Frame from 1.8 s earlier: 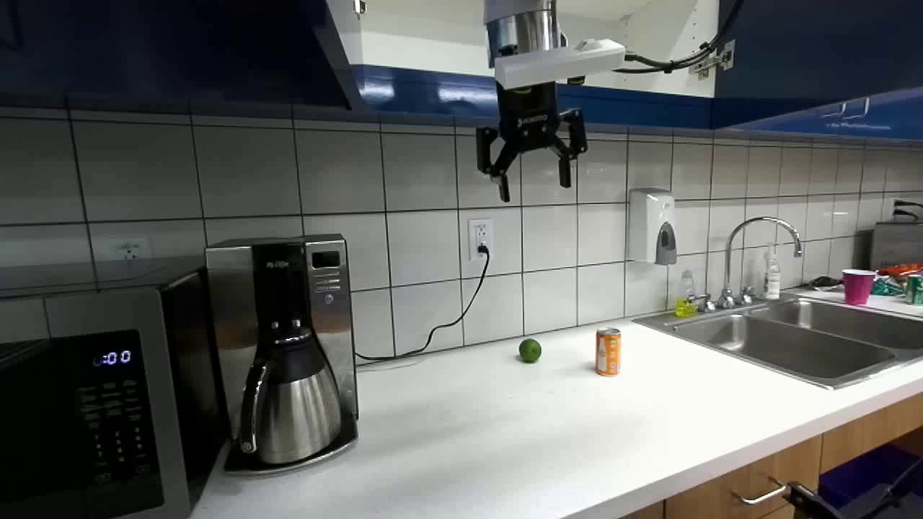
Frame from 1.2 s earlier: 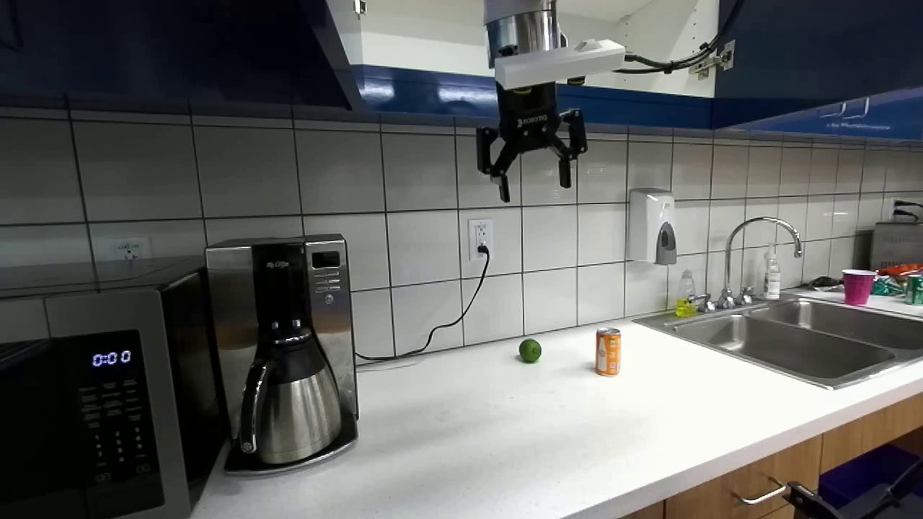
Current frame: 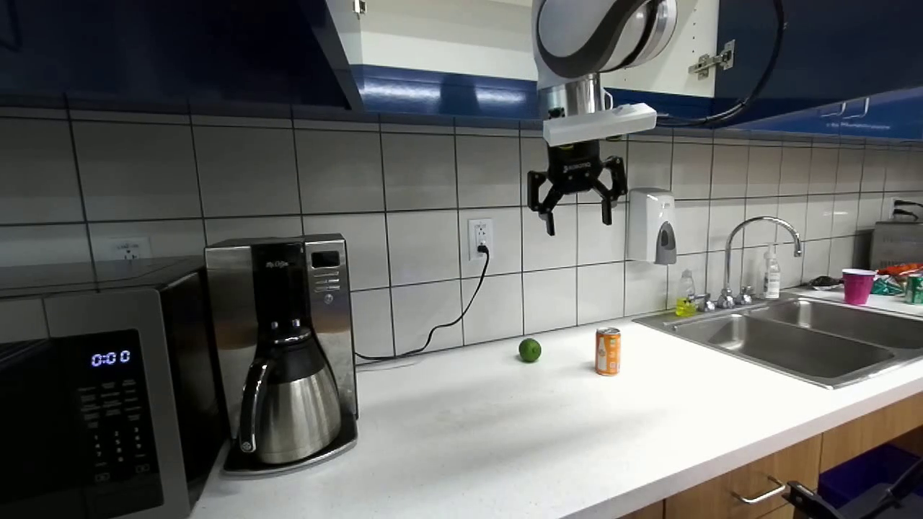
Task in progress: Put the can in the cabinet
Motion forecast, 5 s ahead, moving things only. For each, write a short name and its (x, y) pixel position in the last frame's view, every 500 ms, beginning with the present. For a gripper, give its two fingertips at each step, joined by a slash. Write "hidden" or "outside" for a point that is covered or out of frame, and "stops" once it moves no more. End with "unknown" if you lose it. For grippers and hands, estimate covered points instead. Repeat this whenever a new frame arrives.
gripper: (604, 224)/(554, 235) (633, 249)/(584, 257) (647, 276)/(600, 283) (650, 304)/(607, 311) (651, 311)/(610, 319) (651, 311)/(609, 319) (651, 318)/(610, 325) (648, 331)/(608, 338) (650, 340)/(611, 348) (643, 351)/(605, 358) (639, 350)/(602, 355)

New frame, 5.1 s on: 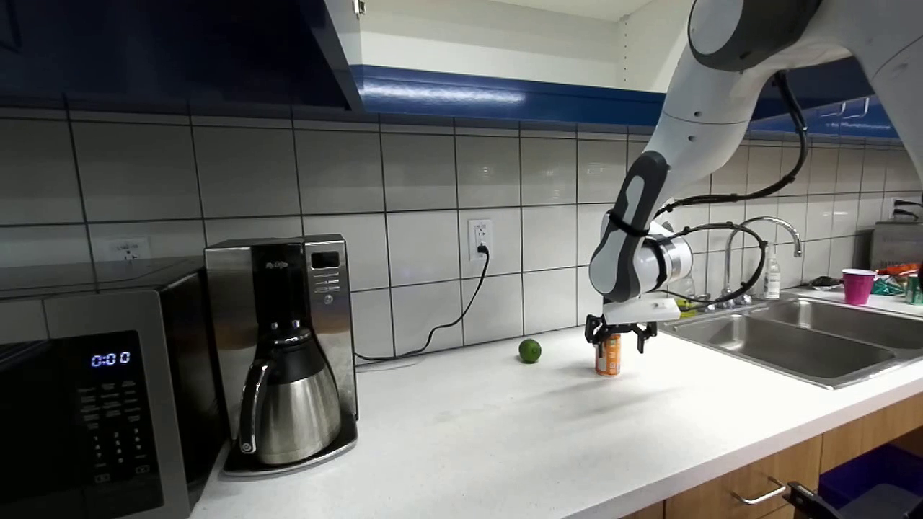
orange can: (609, 352) (609, 352) (609, 352) (607, 352) (605, 351) (603, 349) (602, 345) (608, 330) (613, 307) (612, 277) (607, 235)
gripper: (638, 350)/(601, 356) (631, 349)/(595, 353) (628, 348)/(591, 352) (626, 348)/(591, 352) (617, 352)/(594, 354) (615, 352)/(592, 354) (614, 346)/(590, 350) (621, 329)/(596, 333) (627, 311)/(601, 314) (627, 280)/(600, 283) (620, 241)/(592, 243)

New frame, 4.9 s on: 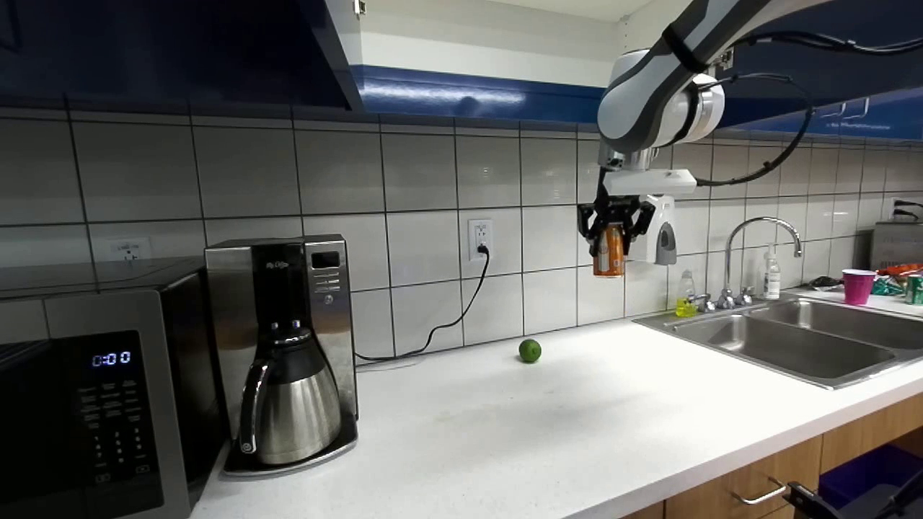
orange can: (609, 249) (601, 194) (594, 141) (594, 106) (587, 77) (578, 68) (574, 50) (570, 42) (563, 42) (557, 43) (552, 49)
gripper: (622, 253)/(594, 255) (615, 197)/(587, 199) (609, 146)/(581, 148) (608, 111)/(579, 111) (602, 81)/(572, 81) (592, 73)/(562, 73) (589, 57)/(559, 57) (586, 48)/(555, 48) (578, 45)/(548, 45) (572, 48)/(542, 47) (565, 59)/(537, 59)

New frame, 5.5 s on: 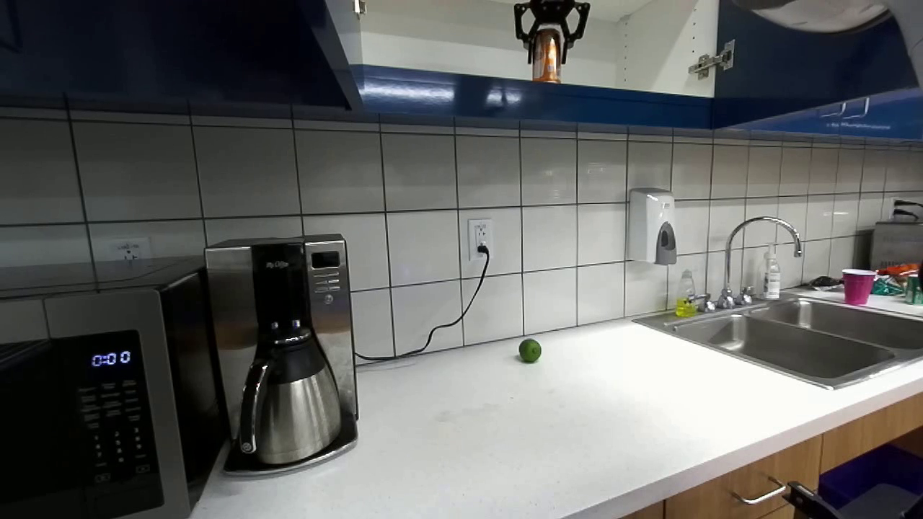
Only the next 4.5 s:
gripper: (562, 62)/(531, 63) (567, 61)/(525, 61) (570, 60)/(528, 61) (575, 53)/(533, 54) (575, 48)/(533, 49) (573, 41)/(531, 40) (574, 32)/(533, 30) (585, 20)/(542, 18) (606, 20)/(562, 16) (633, 68)/(589, 66)

